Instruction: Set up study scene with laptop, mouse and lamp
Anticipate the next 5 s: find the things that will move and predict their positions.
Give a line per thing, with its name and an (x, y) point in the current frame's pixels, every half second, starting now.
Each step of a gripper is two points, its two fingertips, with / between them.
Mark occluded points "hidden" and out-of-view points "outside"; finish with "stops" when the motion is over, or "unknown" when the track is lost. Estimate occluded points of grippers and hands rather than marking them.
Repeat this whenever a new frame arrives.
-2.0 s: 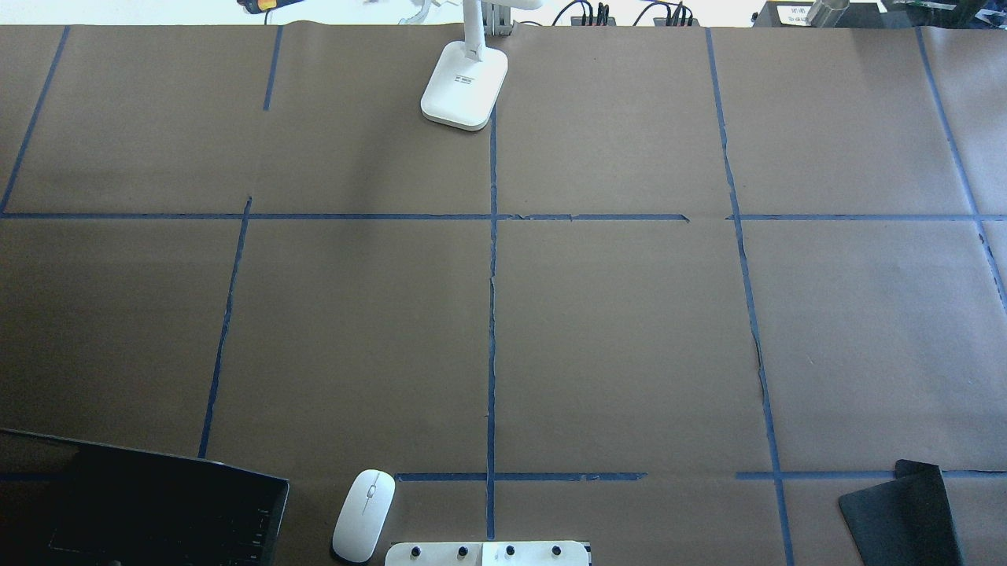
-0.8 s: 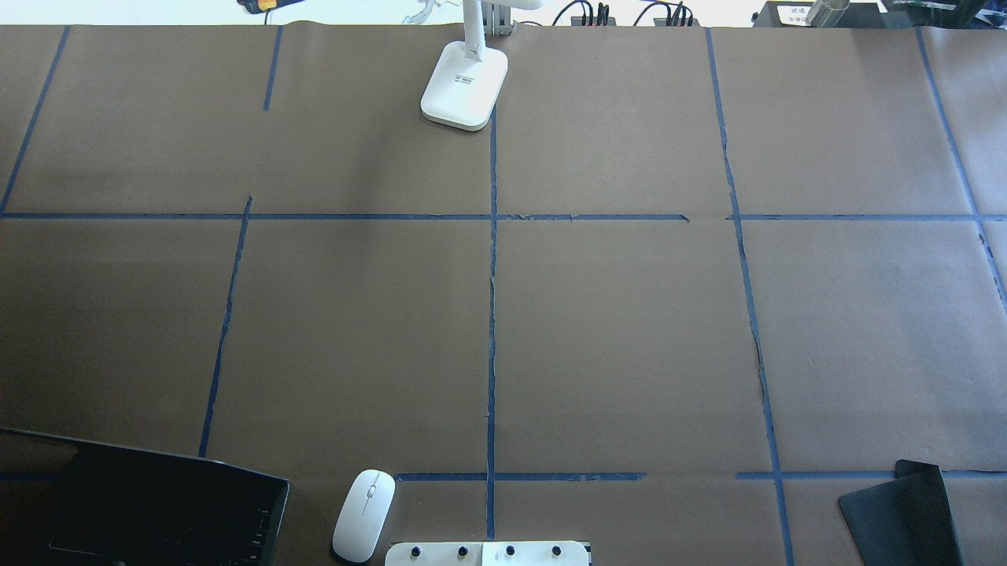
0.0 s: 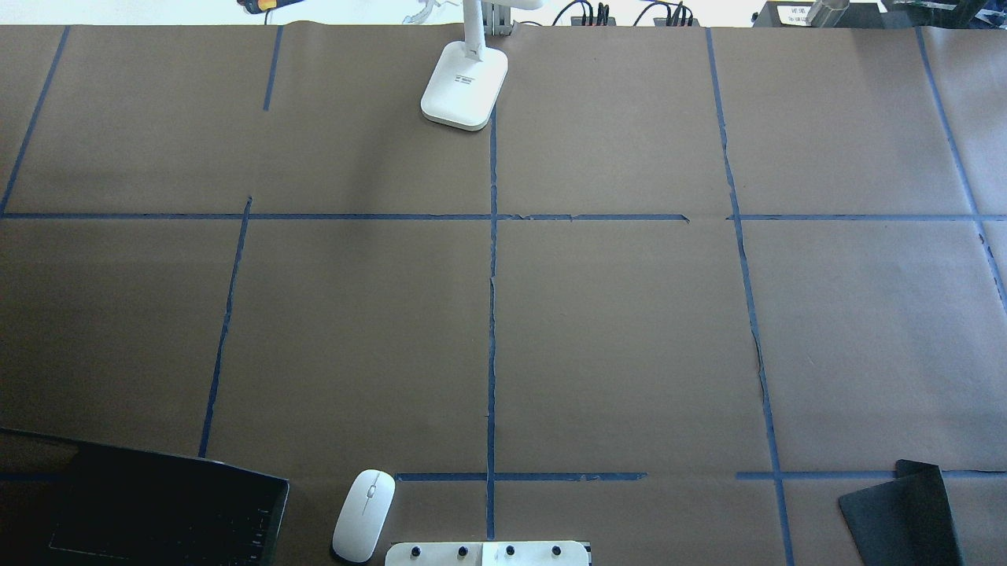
gray laptop: (145, 513) (145, 513) (145, 513) (145, 513) (145, 513) (145, 513) (145, 513) (155, 494) (195, 402) (273, 328) (353, 263)
robot's left gripper: outside outside/(33, 318) outside/(78, 357) (22, 442)/(90, 368) (48, 469)/(103, 392) (53, 489)/(99, 419) (73, 475)/(99, 434) (103, 423)/(106, 419) (130, 303)/(132, 299) (224, 219)/(226, 215) (331, 174)/(332, 170)

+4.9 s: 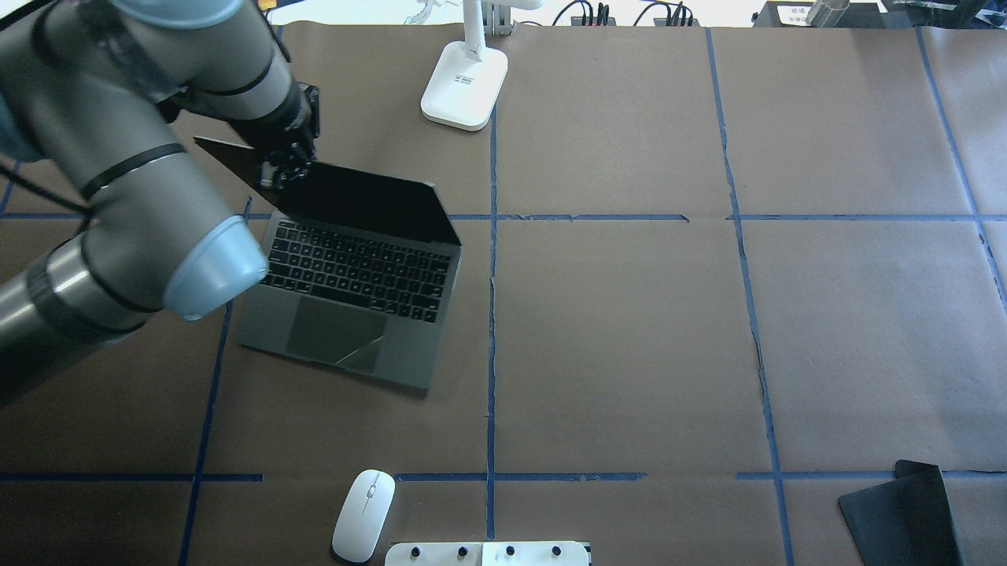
gray laptop: (345, 264) (405, 257) (465, 250) (487, 239) (483, 229) stops
robot's left gripper: (316, 177)/(317, 173) (430, 169)/(430, 166) (484, 165)/(484, 162) (481, 151)/(481, 148) (476, 155)/(477, 133) (474, 153)/(475, 109) (426, 150)/(430, 103) (384, 176)/(393, 128) (380, 180)/(389, 132) stops
robot's right gripper: outside outside outside outside outside (981, 245)/outside (897, 303)/(949, 306) (893, 390)/(953, 398) (918, 450)/(975, 456) (912, 481)/(966, 485) (914, 496)/(965, 499)

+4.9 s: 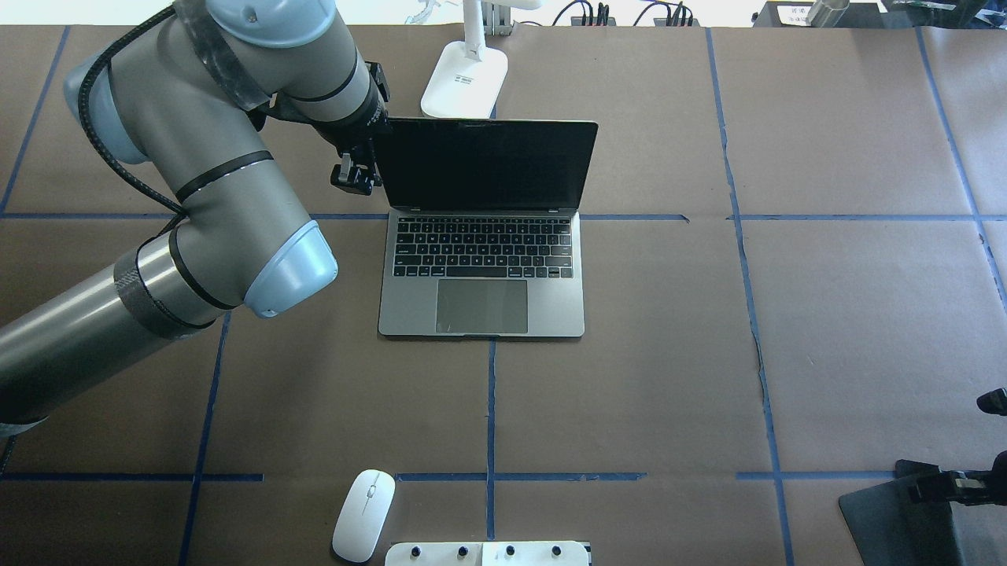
dark mouse pad: (906, 528) (906, 528) (897, 531) (835, 515) (760, 446) (662, 292) (643, 245) (640, 236) stops
robot's left gripper: (376, 183)/(386, 135) (375, 182)/(385, 135) (373, 182)/(384, 134) (371, 180)/(383, 133) (365, 173)/(376, 126) (349, 178)/(361, 129) (339, 183)/(350, 134) (329, 207)/(345, 159) (296, 334)/(346, 281) (315, 458)/(375, 424) (320, 483)/(390, 479)
robot's right gripper: (914, 495)/(967, 498) (914, 503)/(956, 505) (923, 503)/(924, 503) (849, 477)/(850, 477) (750, 362)/(751, 362) (690, 256)/(691, 256) (677, 213)/(677, 214) (667, 195)/(687, 203) (682, 159)/(727, 181) (701, 140)/(746, 165) (704, 135)/(749, 160)

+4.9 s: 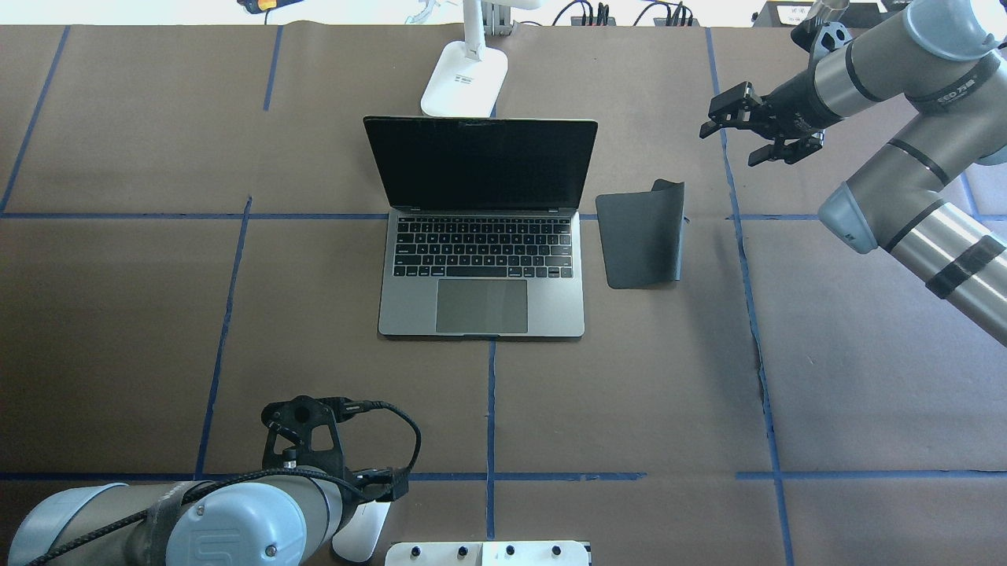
white computer mouse: (363, 516) (363, 516) (363, 516) (363, 516) (363, 516) (363, 516) (363, 516) (361, 504) (363, 474) (394, 428) (469, 395)
robot's left gripper: (320, 481)/(389, 473) (323, 491)/(389, 510) (319, 483)/(380, 511) (330, 485)/(388, 512) (344, 485)/(402, 512) (340, 487)/(397, 514) (339, 491)/(393, 516) (346, 509)/(385, 527) (345, 463)/(383, 477) (386, 412)/(426, 425) (453, 388)/(494, 400)

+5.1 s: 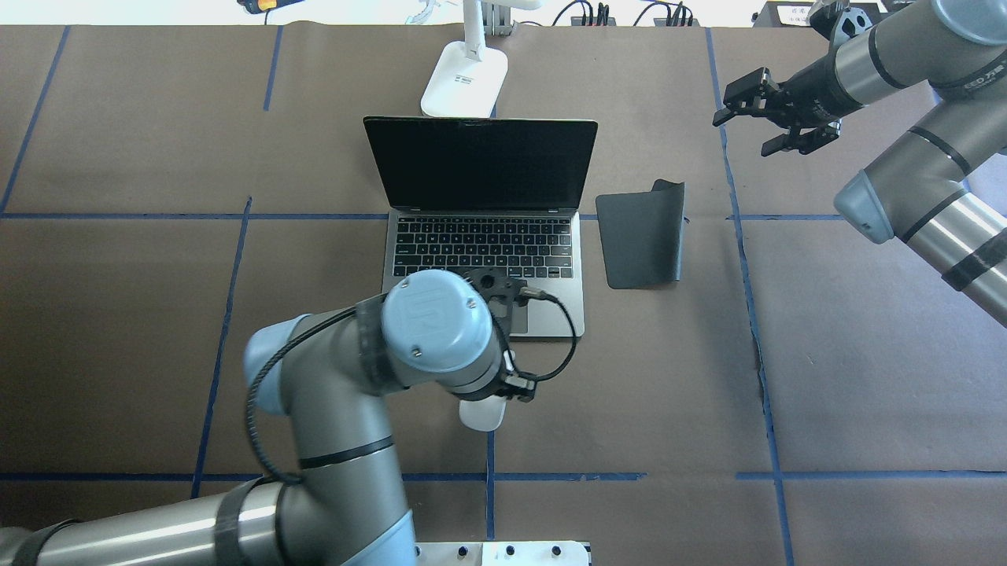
white computer mouse: (486, 388) (555, 346) (610, 305) (644, 266) (657, 231) (650, 225) (645, 223) (653, 231) (653, 234) (648, 234) (645, 234)
robot's left gripper: (467, 382)/(508, 393) (539, 339)/(580, 347) (594, 296)/(634, 302) (629, 262)/(668, 266) (640, 225)/(679, 228) (627, 211)/(665, 212) (631, 222)/(669, 220) (640, 235)/(677, 231) (639, 233)/(676, 229) (630, 234)/(667, 230) (621, 236)/(674, 233)
robot's right gripper: (716, 124)/(761, 151) (730, 118)/(775, 146) (745, 115)/(790, 144) stops

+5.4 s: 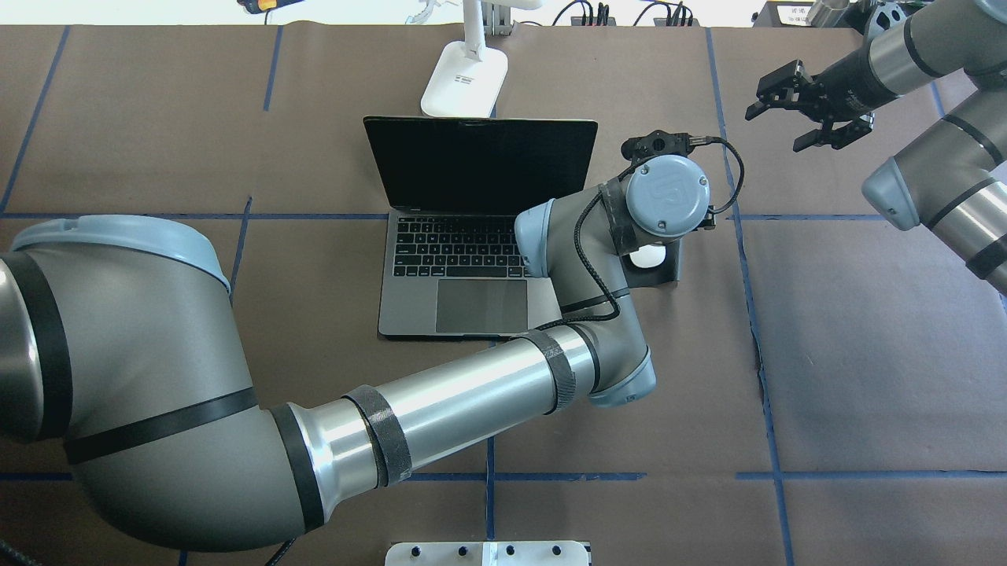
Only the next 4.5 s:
robot's left gripper: (631, 229)/(689, 226) (639, 220)/(701, 215) (573, 213)/(638, 206) (439, 186)/(500, 183) (302, 173)/(358, 179) (153, 158)/(205, 168) (17, 157)/(69, 170) outside outside outside
robot's right gripper: (751, 117)/(795, 145) (778, 104)/(827, 127) (843, 82)/(898, 95) (898, 107)/(960, 114) (921, 135)/(988, 141) (940, 162)/outside (972, 211)/outside outside outside outside

